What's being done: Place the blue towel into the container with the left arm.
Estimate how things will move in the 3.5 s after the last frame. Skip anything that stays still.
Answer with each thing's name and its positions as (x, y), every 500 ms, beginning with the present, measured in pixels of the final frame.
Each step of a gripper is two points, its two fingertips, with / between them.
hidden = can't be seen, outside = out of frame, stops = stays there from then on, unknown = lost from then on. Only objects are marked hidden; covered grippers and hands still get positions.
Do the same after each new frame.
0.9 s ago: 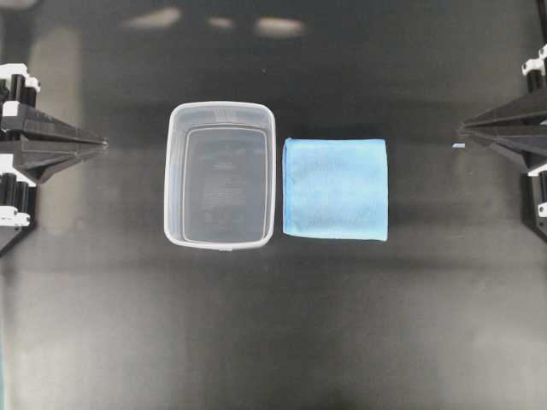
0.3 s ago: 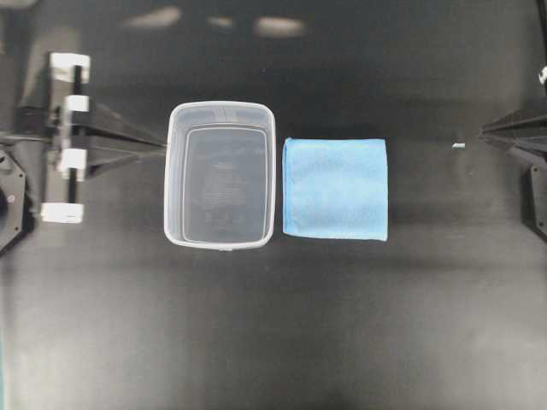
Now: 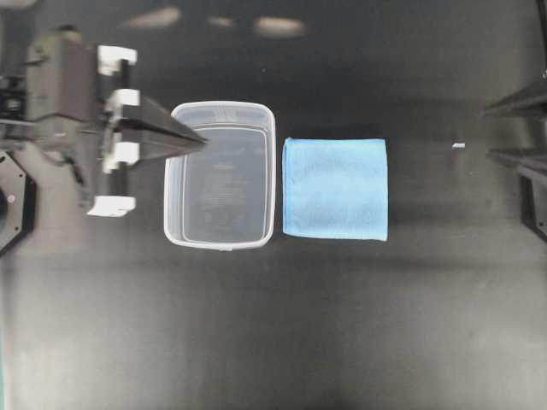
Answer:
blue towel: (335, 189) (335, 189) (335, 189) (335, 192) (336, 196) (315, 190) (281, 178) (246, 166)
left gripper: (208, 140)/(206, 145) (295, 108)/(297, 166) (350, 126)/(345, 186) (341, 153)/(338, 191) (332, 180)/(330, 197) (305, 182)/(304, 189) (266, 166)/(265, 173) (227, 149)/(226, 156)
right gripper: (481, 113)/(487, 154) (491, 103)/(501, 156) (500, 100)/(511, 155) (502, 100)/(513, 154) (504, 99)/(514, 153) (503, 100)/(513, 154) (501, 102)/(511, 155) (499, 104)/(509, 157)

